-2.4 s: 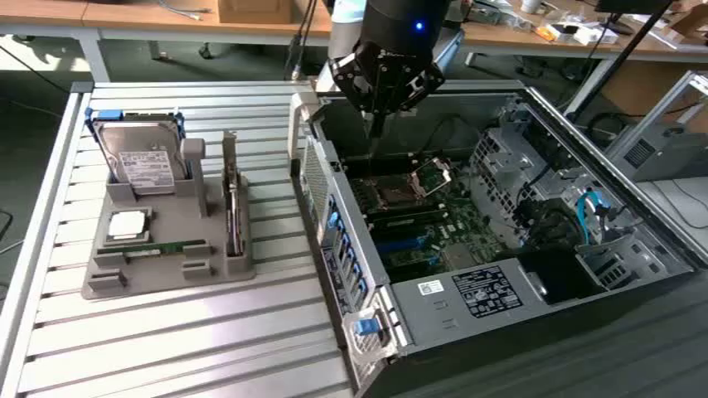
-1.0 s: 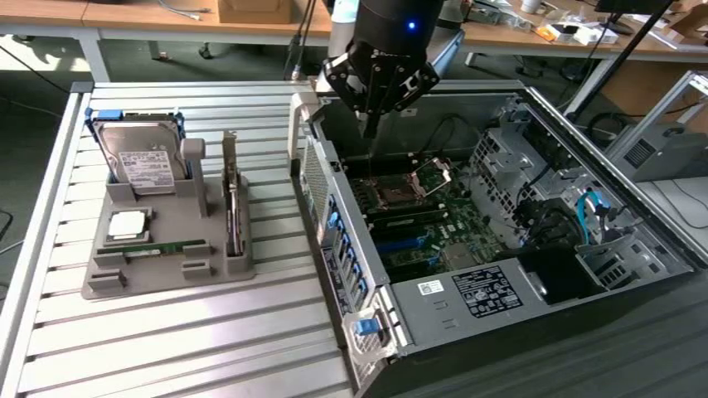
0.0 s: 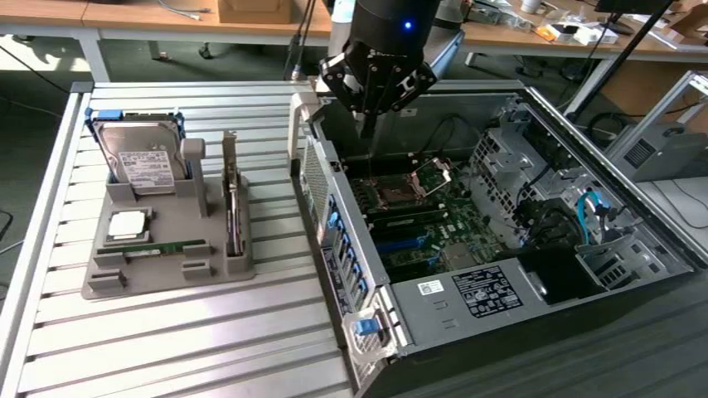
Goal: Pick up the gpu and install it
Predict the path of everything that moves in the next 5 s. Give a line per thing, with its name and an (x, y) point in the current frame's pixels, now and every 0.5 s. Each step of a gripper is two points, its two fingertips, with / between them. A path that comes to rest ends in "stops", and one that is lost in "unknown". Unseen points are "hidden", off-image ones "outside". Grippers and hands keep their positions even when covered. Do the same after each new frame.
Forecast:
gripper: (364, 133)/(364, 133) (362, 133)/(362, 133) (360, 133)/(360, 133) (358, 133)/(358, 133) (357, 134)/(357, 134) (355, 134)/(355, 134) (353, 134)/(353, 134) (351, 134)/(351, 134) stops

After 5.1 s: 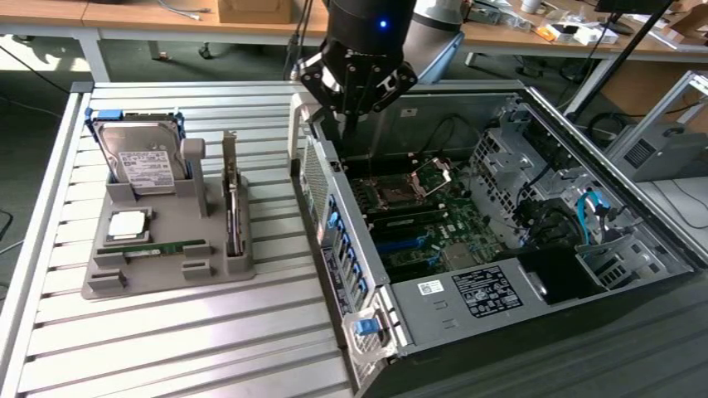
gripper: (347, 134)/(346, 134) (345, 134)/(345, 134) (344, 134)/(343, 134) (342, 134)/(342, 134) (340, 135)/(340, 135) (338, 135)/(338, 135) (336, 135)/(336, 135) (335, 135)/(334, 135) stops

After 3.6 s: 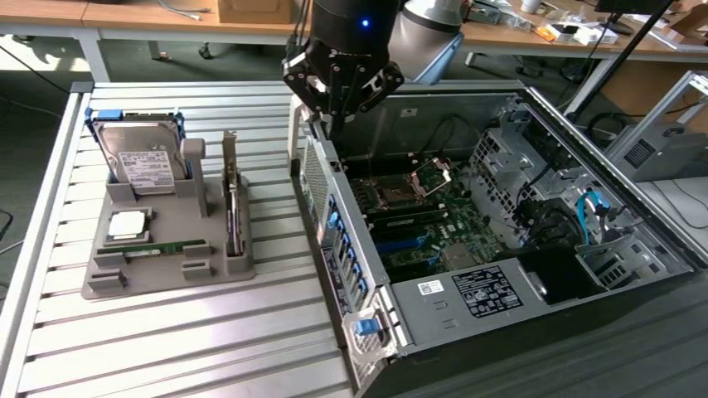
gripper: (334, 135)/(334, 135) (332, 135)/(332, 135) (331, 135)/(330, 135) (329, 135)/(329, 135) (328, 135)/(328, 135) (327, 135)/(326, 135) (325, 135)/(325, 136) (324, 136)/(324, 136) stops

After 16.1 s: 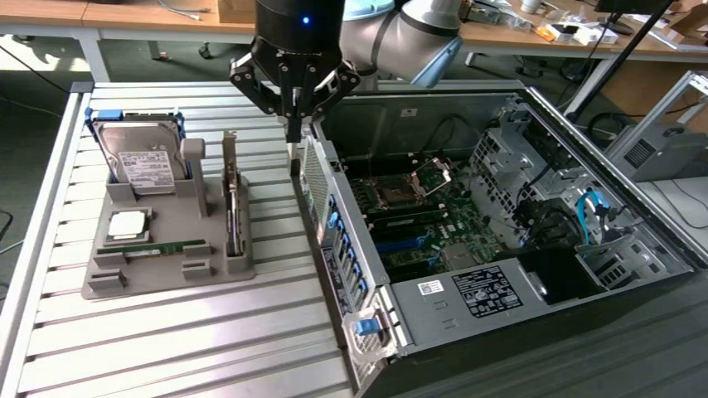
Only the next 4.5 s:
gripper: (294, 137)/(293, 137) (292, 138)/(291, 138) (290, 138)/(290, 138) (288, 138)/(288, 138) (286, 138)/(286, 138) (284, 138)/(284, 138) (282, 138)/(282, 138) stops

